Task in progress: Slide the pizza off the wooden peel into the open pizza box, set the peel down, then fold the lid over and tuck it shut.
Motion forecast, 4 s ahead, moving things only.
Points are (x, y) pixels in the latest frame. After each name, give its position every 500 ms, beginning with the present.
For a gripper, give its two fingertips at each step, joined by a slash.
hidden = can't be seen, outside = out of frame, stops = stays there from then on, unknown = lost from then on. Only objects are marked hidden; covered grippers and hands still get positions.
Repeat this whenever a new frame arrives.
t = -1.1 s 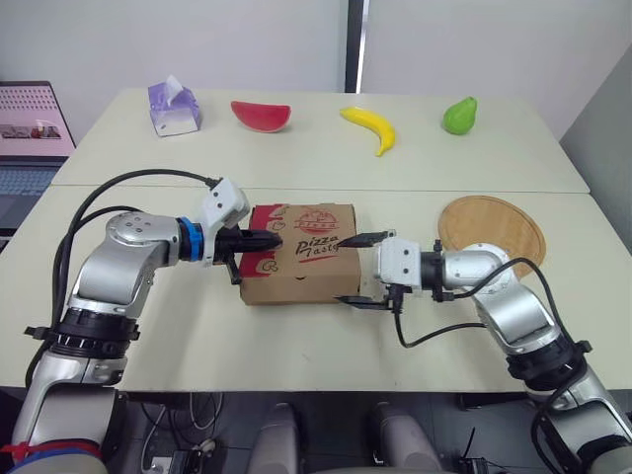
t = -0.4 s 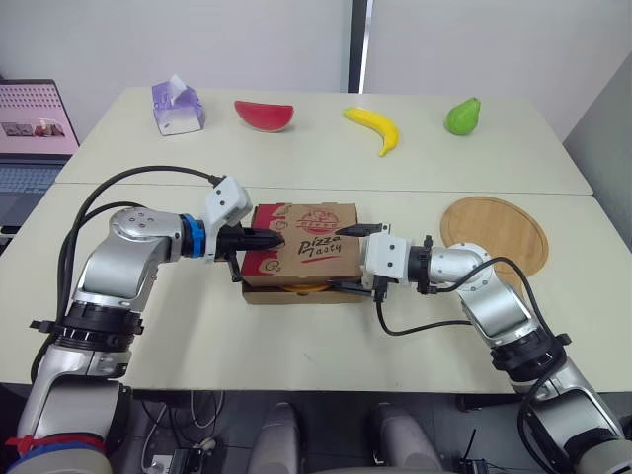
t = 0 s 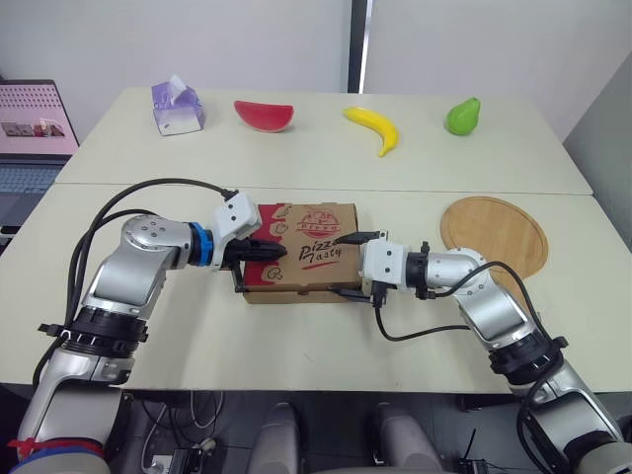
cardboard pizza box: (302, 256) (302, 256) (303, 257) (307, 258) (311, 259) (325, 263) (347, 267) stops
left gripper: (287, 252)/(284, 250) (286, 252)/(283, 251) (281, 262)/(278, 261) (274, 257)/(272, 257) (267, 252)/(266, 252) (275, 249)/(274, 251) (297, 255)/(295, 256) (263, 252)/(255, 250) (120, 220)/(85, 207)
right gripper: (328, 288)/(333, 241) (340, 255)/(349, 226) (334, 274)/(337, 271) (346, 267)/(349, 265) (359, 261)/(360, 260) (379, 263)/(380, 262) (401, 266)/(402, 265) (427, 252)/(433, 248) (559, 203)/(589, 182)

